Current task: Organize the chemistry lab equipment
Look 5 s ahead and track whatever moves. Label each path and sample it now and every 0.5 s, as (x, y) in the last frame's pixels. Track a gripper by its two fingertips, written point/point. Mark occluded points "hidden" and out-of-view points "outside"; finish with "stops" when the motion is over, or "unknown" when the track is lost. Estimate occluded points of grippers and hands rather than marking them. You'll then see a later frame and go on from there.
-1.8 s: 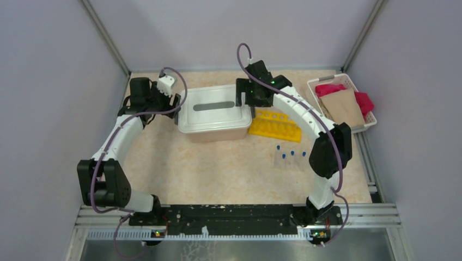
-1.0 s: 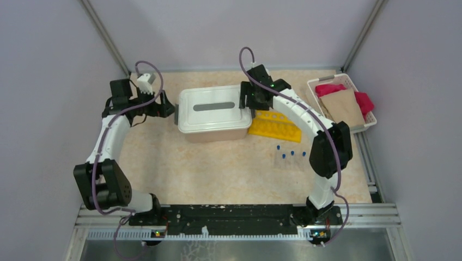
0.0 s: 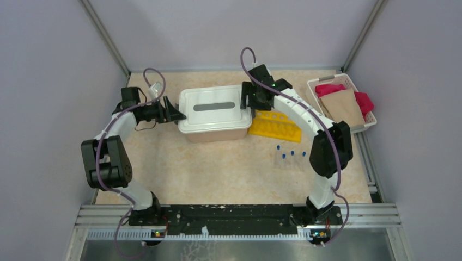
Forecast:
white lidded storage box: (214, 113) (215, 113) (216, 113) (208, 114) (205, 116) (204, 119) stops
robot's left gripper: (179, 118)/(186, 117) (181, 114)/(188, 114) (182, 111)/(189, 111) (172, 111)/(179, 112) (168, 115)/(176, 116) stops
robot's right gripper: (243, 108)/(258, 109) (243, 108)/(258, 109) (243, 108)/(258, 109) (236, 108)/(250, 109) (232, 108)/(243, 109) (230, 108)/(248, 112) (229, 117)/(245, 122) (233, 117)/(243, 121) stops

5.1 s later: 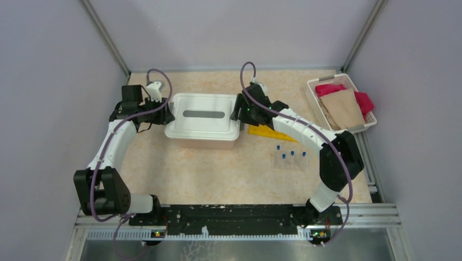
white lidded storage box: (203, 120) (203, 122) (201, 121) (201, 121) (200, 121) (203, 118) (205, 116) (205, 116) (205, 116) (210, 116) (214, 116)
robot's left gripper: (168, 117)/(174, 118) (168, 117)/(174, 118) (167, 116)/(173, 117) (166, 115)/(172, 116) (166, 115)/(172, 116) (167, 113)/(173, 114) (168, 106)/(182, 108) (142, 93)/(160, 97) (148, 118)/(164, 120) (166, 115)/(181, 118) (165, 120)/(180, 122)
robot's right gripper: (232, 117)/(245, 120) (232, 117)/(247, 125) (229, 118)/(239, 126) (232, 118)/(239, 123) (230, 120)/(238, 123) (231, 113)/(240, 115) (229, 99)/(246, 102) (276, 74)/(297, 81) (314, 102)/(333, 114) (314, 116)/(333, 127) (310, 124)/(321, 130)

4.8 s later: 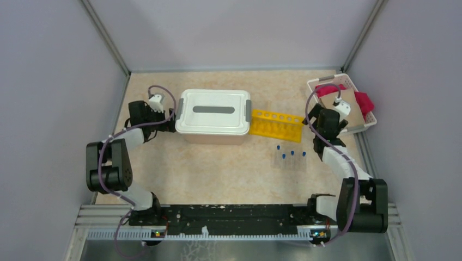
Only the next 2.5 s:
robot's right gripper: (311, 117)/(328, 127) (312, 123)/(320, 128) (305, 123)/(311, 126) (302, 122)/(313, 125) (302, 126)/(323, 130) (303, 125)/(324, 129)

